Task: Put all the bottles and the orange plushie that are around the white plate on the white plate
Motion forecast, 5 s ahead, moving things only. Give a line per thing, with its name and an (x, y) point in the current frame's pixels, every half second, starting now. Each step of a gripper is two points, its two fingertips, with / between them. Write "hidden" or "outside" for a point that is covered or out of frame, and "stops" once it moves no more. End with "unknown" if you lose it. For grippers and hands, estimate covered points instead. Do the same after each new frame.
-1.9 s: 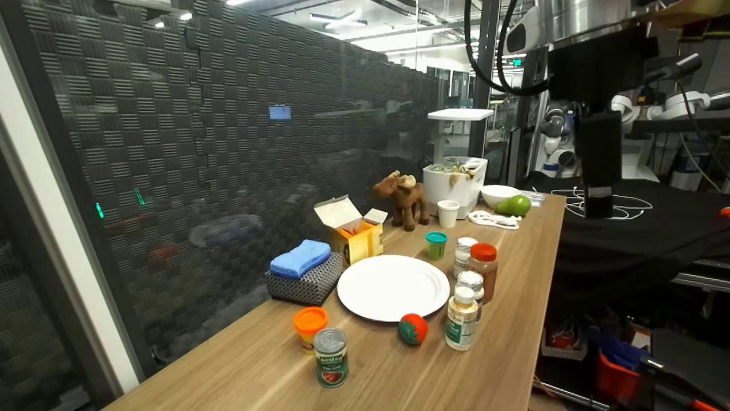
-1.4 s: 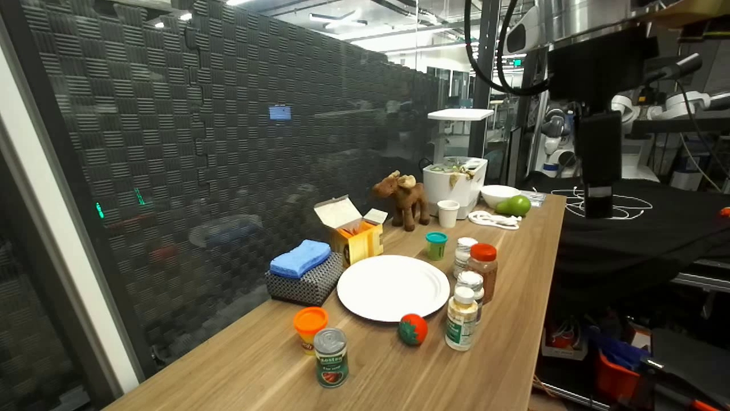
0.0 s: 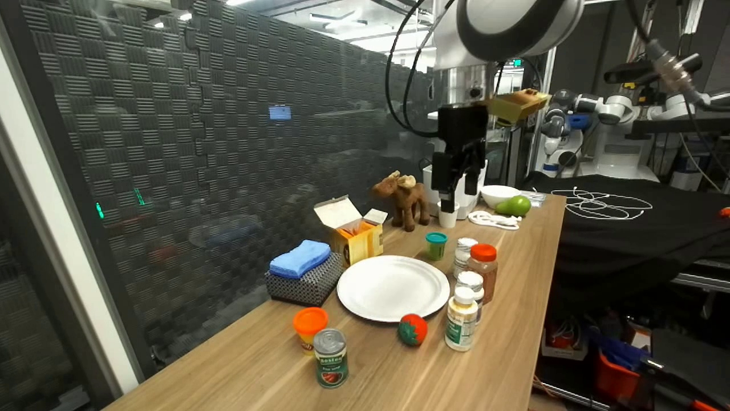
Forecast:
green tub with teal lid: (436, 245) (436, 245) (436, 245) (436, 245) (437, 245) (434, 238) (414, 232) (391, 253) (381, 261) (377, 264) (375, 266)
gripper: (472, 194)/(451, 211) (450, 218)/(428, 237) (450, 222)/(426, 240) (455, 227)/(431, 244) (451, 236)/(431, 249) (449, 236)/(435, 246) (425, 221)/(410, 231) (399, 245)/(384, 258) (392, 253)/(378, 266) (389, 249)/(370, 266) (397, 236)/(370, 257)

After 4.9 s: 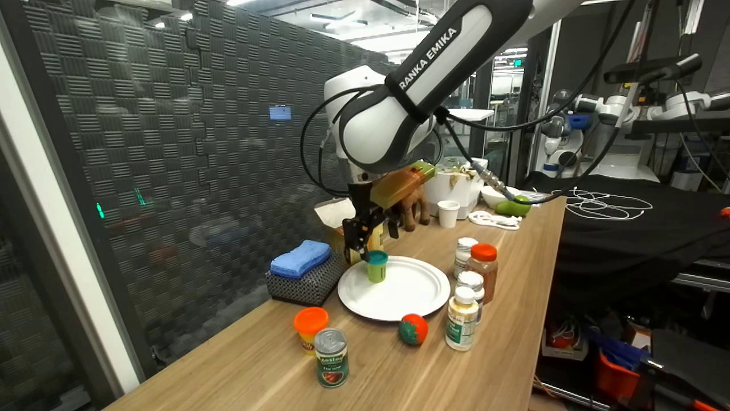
small white pill bottle: (465, 259) (465, 259) (465, 259) (465, 259) (465, 259) (464, 258) (462, 246) (431, 229) (420, 240) (411, 252) (402, 262)
gripper: (394, 238)/(368, 259) (438, 228)/(407, 243) (482, 234)/(447, 243) (490, 239)/(455, 244) (487, 243)/(451, 249) (477, 256)/(458, 260) (480, 240)/(461, 245) (447, 223)/(428, 229) (415, 248)/(398, 256) (411, 257)/(397, 266) (415, 254)/(401, 263)

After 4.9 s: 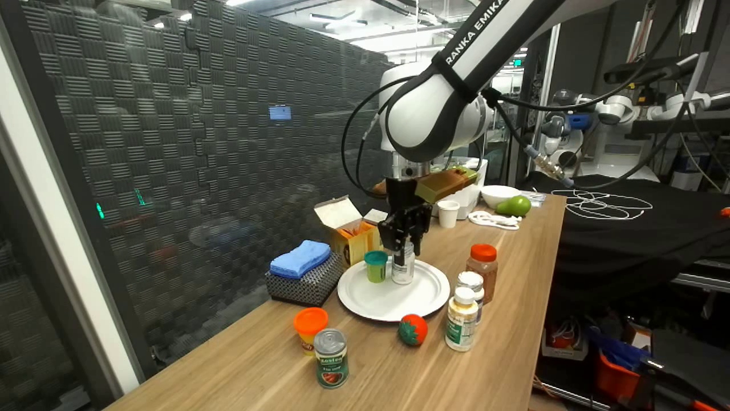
spice bottle with red lid: (481, 274) (481, 274) (481, 274) (481, 274) (481, 274) (481, 274) (481, 274) (482, 274) (481, 260) (455, 240) (432, 248)
gripper: (415, 255)/(401, 264) (413, 251)/(399, 260) (414, 247)/(394, 259) (439, 235)/(408, 243) (496, 243)/(460, 249) (514, 238)/(477, 249) (510, 244)/(475, 258) (499, 255)/(474, 265) (497, 248)/(478, 256) (467, 215)/(448, 222) (445, 233)/(427, 240)

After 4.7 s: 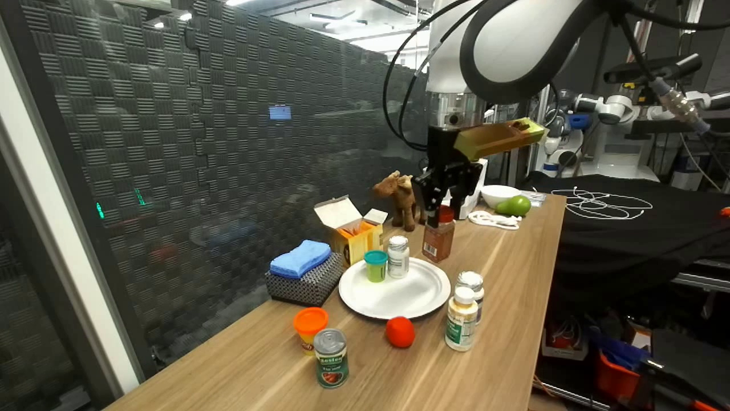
spice bottle with red lid: (439, 234) (425, 260) (419, 265) stops
white bottle with purple label: (469, 298) (469, 298) (469, 298) (469, 298) (469, 298) (469, 298) (469, 298) (470, 298) (472, 299) (473, 296) (471, 259)
gripper: (453, 218)/(435, 226) (439, 243)/(421, 250) (431, 248)/(414, 256) (431, 247)/(413, 255) (453, 236)/(419, 250) (494, 247)/(453, 260) (496, 262)/(453, 273) (496, 270)/(451, 279) (496, 284)/(460, 290) (488, 289)/(463, 292) (489, 247)/(464, 251)

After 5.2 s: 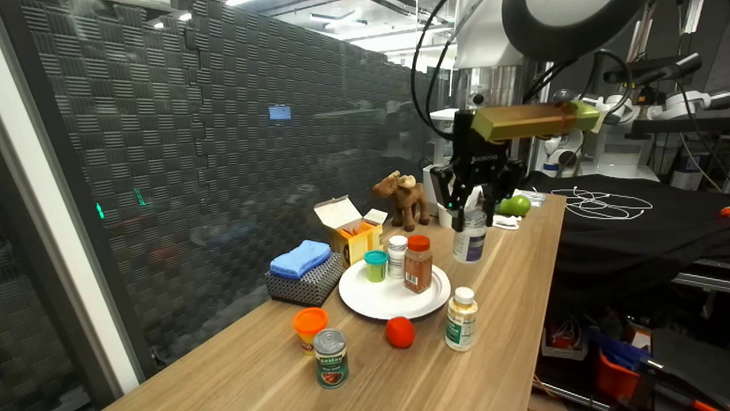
white bottle with purple label: (470, 236) (426, 232) (404, 245) (383, 259) (365, 271) stops
gripper: (485, 225)/(459, 230) (442, 214)/(416, 221) (408, 250)/(384, 260) (381, 255)/(358, 263) (378, 258)/(356, 266) (377, 261)/(357, 268) (374, 261)/(354, 268) (380, 252)/(345, 263) (396, 226)/(353, 236) (464, 248)/(418, 264) (510, 268)/(469, 291)

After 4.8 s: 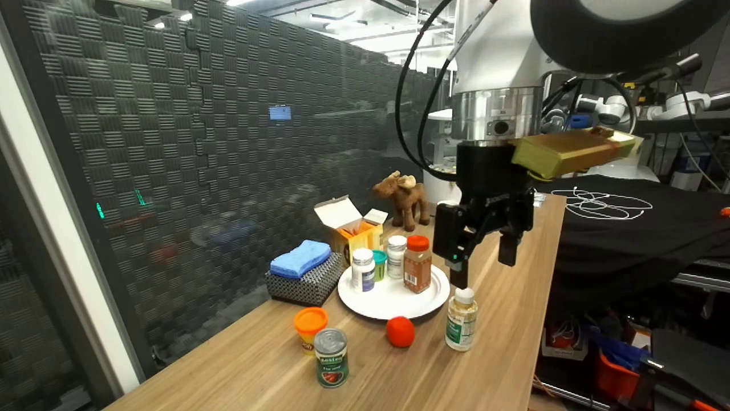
vitamin bottle with green label: (461, 320) (461, 320) (461, 320) (461, 320) (461, 318) (453, 304) (436, 280) (411, 269) (397, 282) (395, 275) (391, 272)
gripper: (504, 263)/(460, 284) (509, 272)/(471, 296) (498, 274)/(461, 296) (489, 281)/(453, 304) (479, 298)/(462, 310) (472, 292)/(461, 300) (450, 254)/(438, 261) (425, 248)/(412, 254) (409, 260)/(397, 266) (405, 258)/(394, 264) (400, 256)/(389, 261)

